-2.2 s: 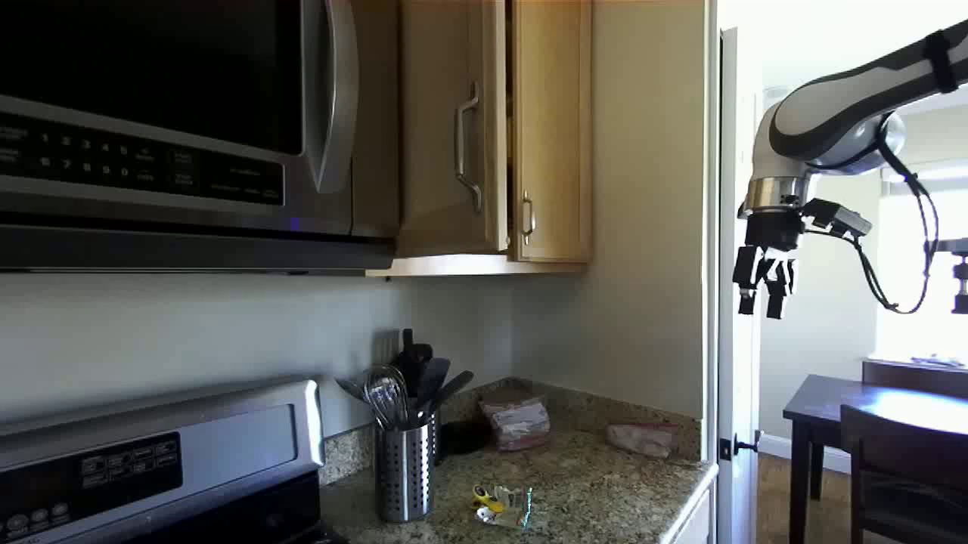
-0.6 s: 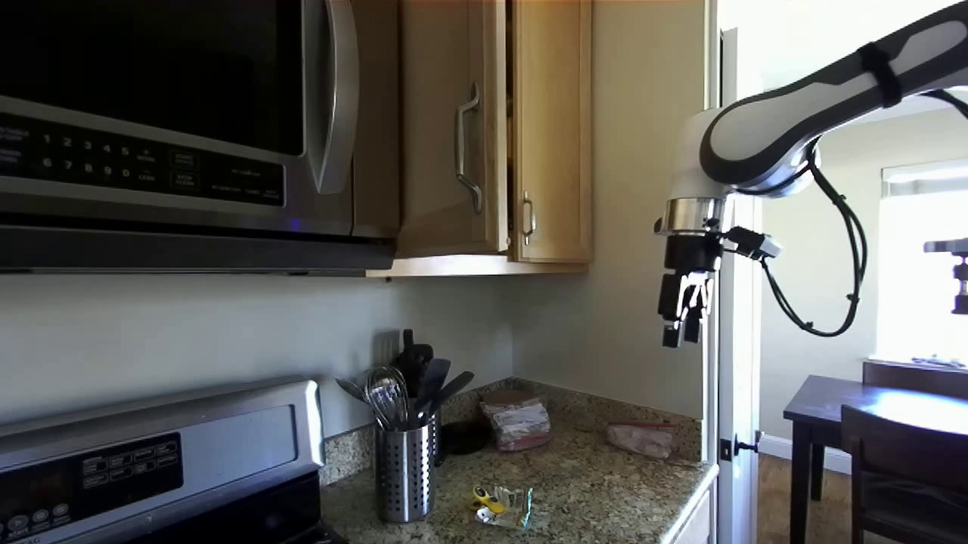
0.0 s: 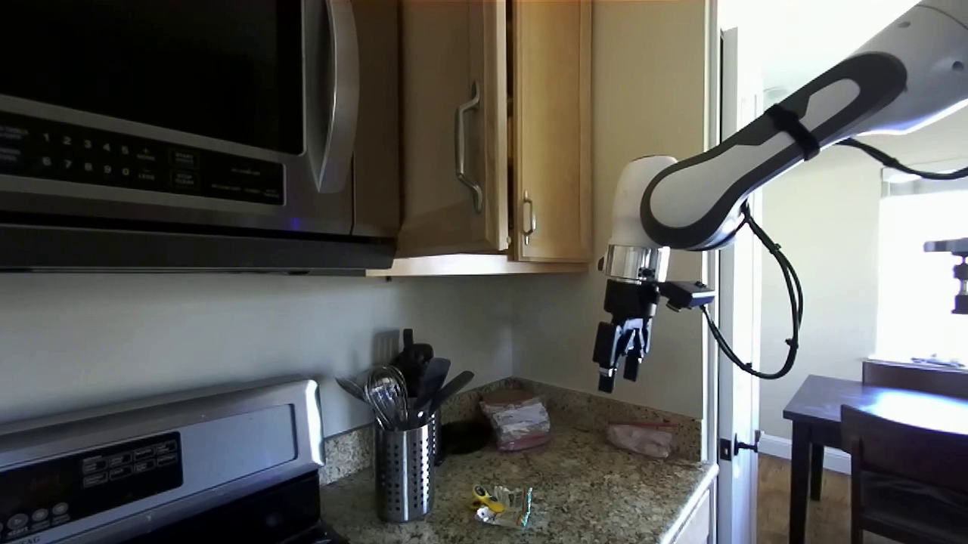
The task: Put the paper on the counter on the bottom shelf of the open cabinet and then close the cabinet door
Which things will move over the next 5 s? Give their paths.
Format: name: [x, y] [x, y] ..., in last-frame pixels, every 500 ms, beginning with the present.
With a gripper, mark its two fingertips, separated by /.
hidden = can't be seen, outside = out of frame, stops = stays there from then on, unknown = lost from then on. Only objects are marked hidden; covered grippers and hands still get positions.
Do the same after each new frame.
gripper: [628, 378]/[606, 389] [627, 377]/[604, 388] [602, 397]/[579, 410] [560, 422]/[534, 436] [548, 438]/[519, 452] [547, 439]/[518, 454] [547, 456]/[515, 473] [544, 471]/[513, 489] [544, 490]/[514, 508] [533, 496]/[510, 507] [519, 496]/[513, 498]

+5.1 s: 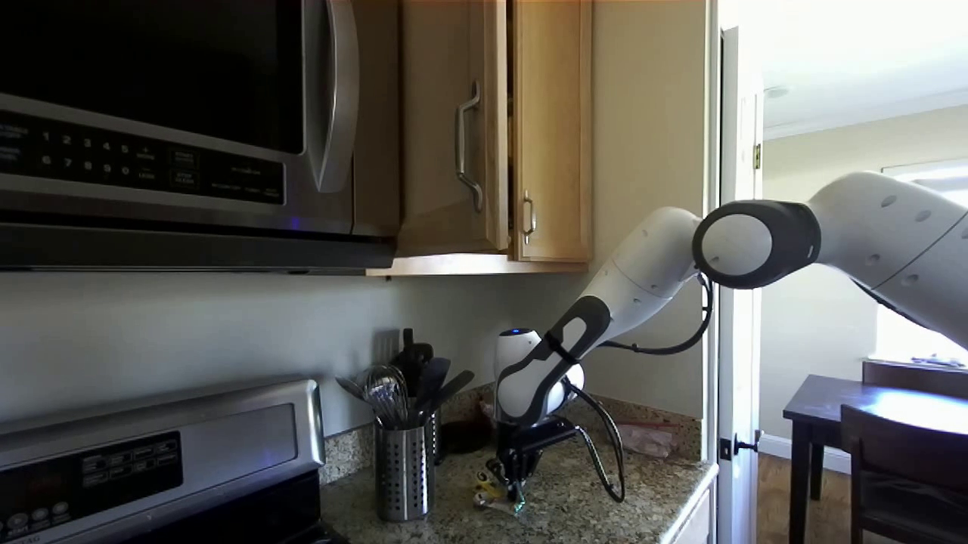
colourful paper packet: [501, 496] [506, 485] [513, 444] [515, 394] [518, 344] [519, 293] [517, 255] hidden hidden hidden hidden
gripper: [518, 496]/[515, 497] [523, 482]/[520, 483] [530, 435]/[527, 436] [530, 391]/[528, 392] [537, 340]/[535, 340] [537, 287]/[535, 288] [530, 249]/[528, 249] [524, 226]/[522, 226] [505, 232]/[503, 232] [476, 235]/[473, 235] [450, 228]/[448, 228]

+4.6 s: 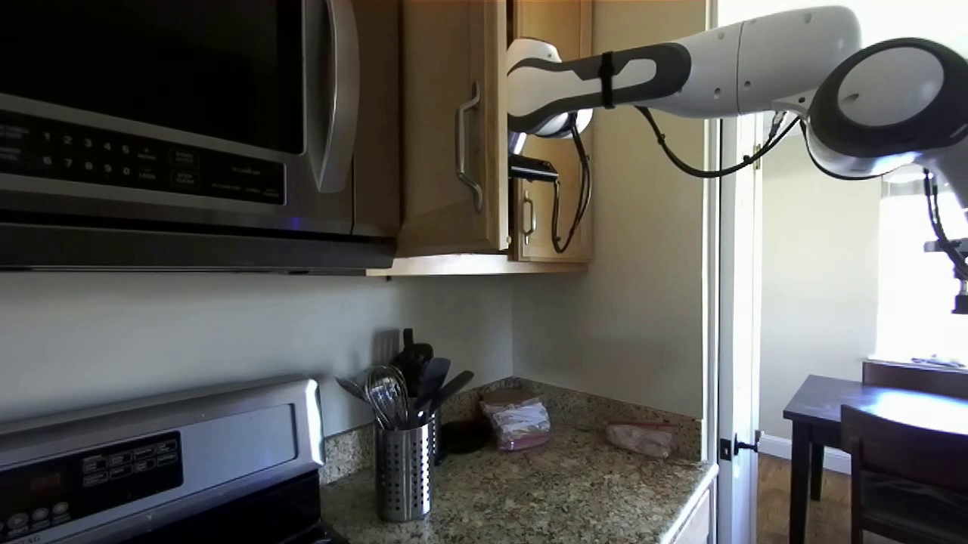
gripper: [470, 232]/[468, 232] [446, 232]/[444, 232] [444, 252]/[435, 253] [456, 244]/[432, 244] [470, 239]/[440, 241] [466, 252]/[436, 258] [466, 247]/[439, 261] [470, 239]/[444, 254] [478, 242]/[451, 254] [480, 235]/[451, 240] [493, 229]/[464, 231]

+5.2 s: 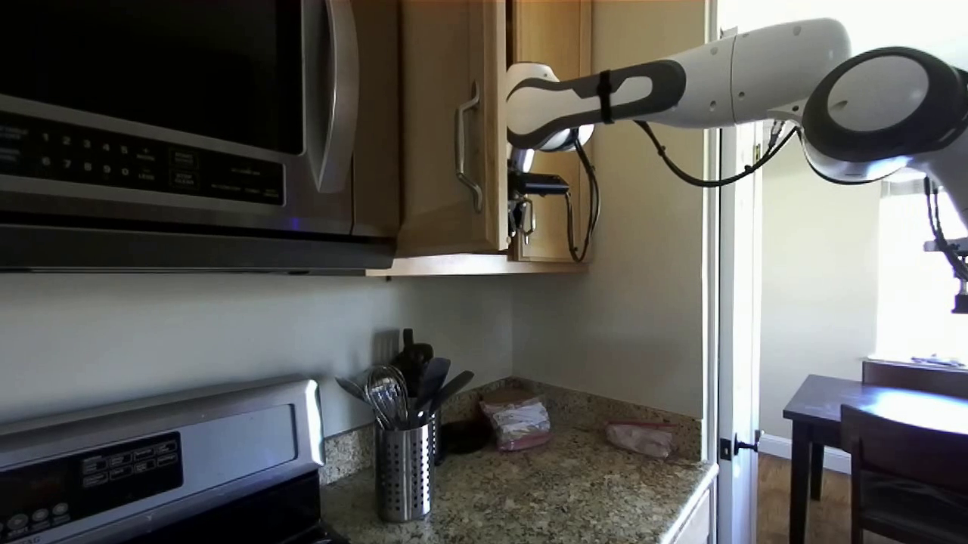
gripper: [504, 247]/[476, 251] [535, 318]/[507, 324] [556, 348]/[528, 356] [555, 359]/[527, 368] [555, 356]/[527, 365] [572, 343]/[546, 347] [580, 323]/[564, 324] [578, 301]/[568, 300] [574, 301]/[567, 300] [575, 261]/[584, 248] [568, 226]/[589, 203]

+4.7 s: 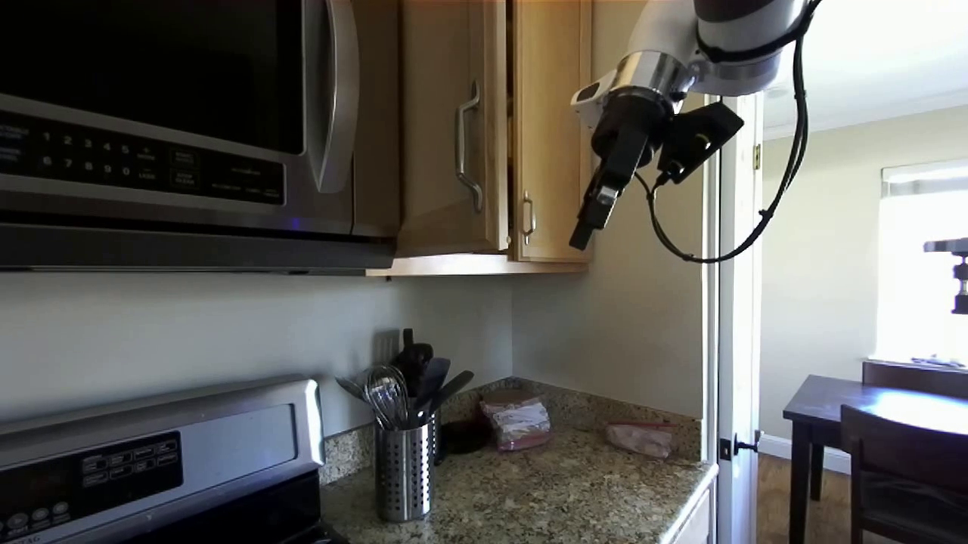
wooden cabinet door: [454, 127] [454, 127] [454, 127] [454, 127] [454, 127] [459, 127] [480, 128] [499, 128] [496, 128] [491, 128] [486, 128]
gripper: [575, 246]/[590, 227] [558, 216]/[577, 192] [532, 192]/[535, 162] [518, 180]/[516, 144] [489, 188]/[477, 155] [493, 186]/[482, 158] [545, 188]/[537, 171] [598, 200]/[584, 201] [608, 205]/[590, 217] [625, 222]/[609, 241] [619, 266]/[616, 272]

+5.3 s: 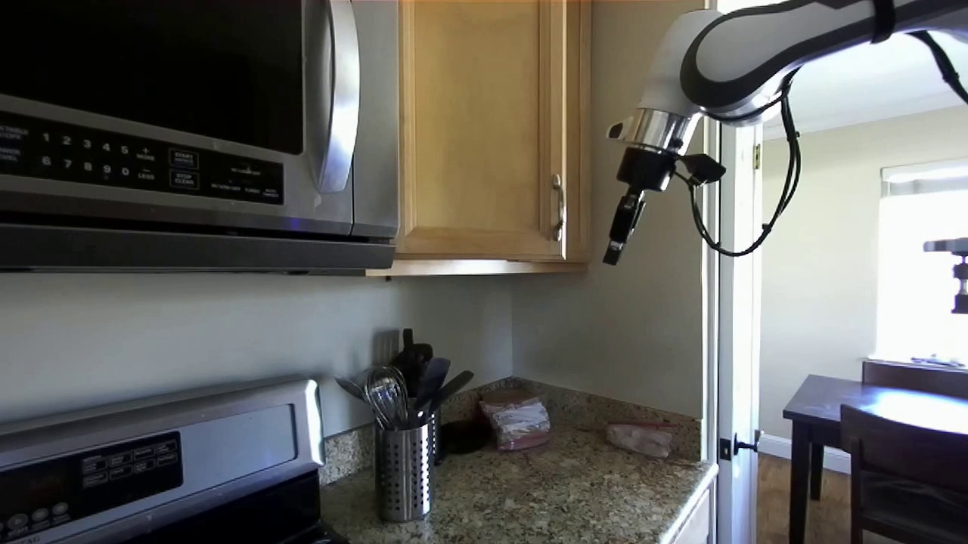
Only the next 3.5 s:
wooden cabinet door: [482, 128] [480, 128] [476, 128] [469, 128] [465, 128] [462, 128] stops
gripper: [611, 260]/[609, 262] [571, 243]/[570, 244] [542, 240]/[540, 240] [523, 250]/[521, 250] [513, 251]/[511, 251] [515, 261]/[514, 262] [557, 293]/[554, 293] [612, 314]/[604, 313]

